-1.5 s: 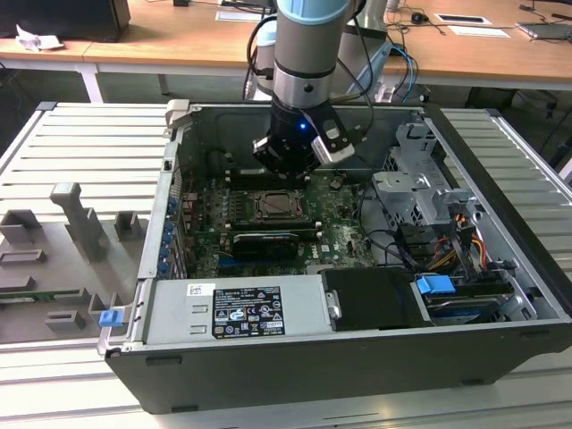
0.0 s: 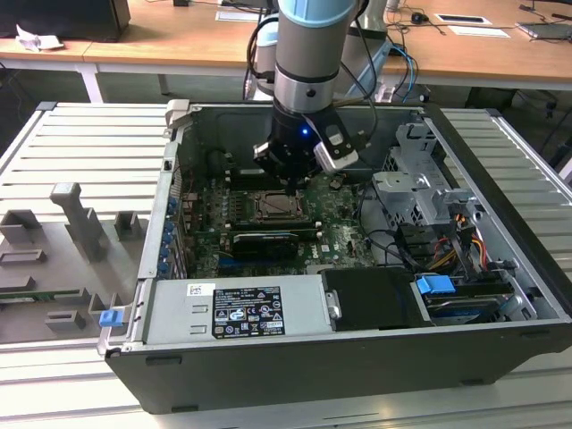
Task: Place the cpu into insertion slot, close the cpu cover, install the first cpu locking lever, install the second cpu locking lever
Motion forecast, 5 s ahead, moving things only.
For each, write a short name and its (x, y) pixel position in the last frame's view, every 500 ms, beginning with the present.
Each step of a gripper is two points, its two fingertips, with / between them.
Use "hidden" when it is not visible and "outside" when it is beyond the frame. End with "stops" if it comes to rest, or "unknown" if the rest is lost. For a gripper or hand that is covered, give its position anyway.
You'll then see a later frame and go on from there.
gripper: (291, 196)/(290, 196) (291, 198)/(291, 198) (291, 200)/(291, 200) (292, 202)/(291, 202) (292, 203)/(292, 203) (292, 207)/(292, 207) (290, 211)/(290, 211) (281, 213)/(281, 213) (276, 216)/(275, 216) (272, 218)/(271, 218) (268, 221)/(268, 221)

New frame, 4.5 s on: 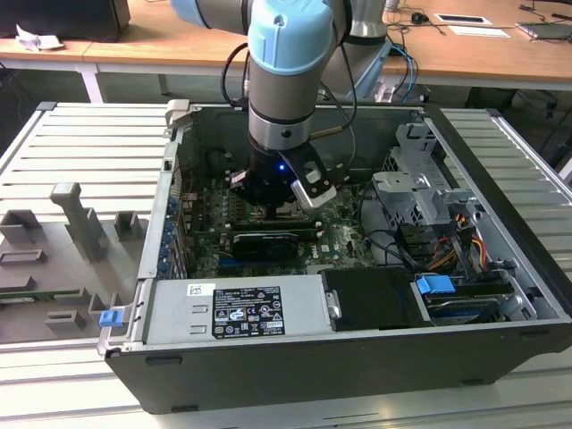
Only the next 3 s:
gripper: (272, 218)/(271, 218) (268, 221)/(268, 221) (258, 220)/(258, 220) (256, 222)/(256, 222) stops

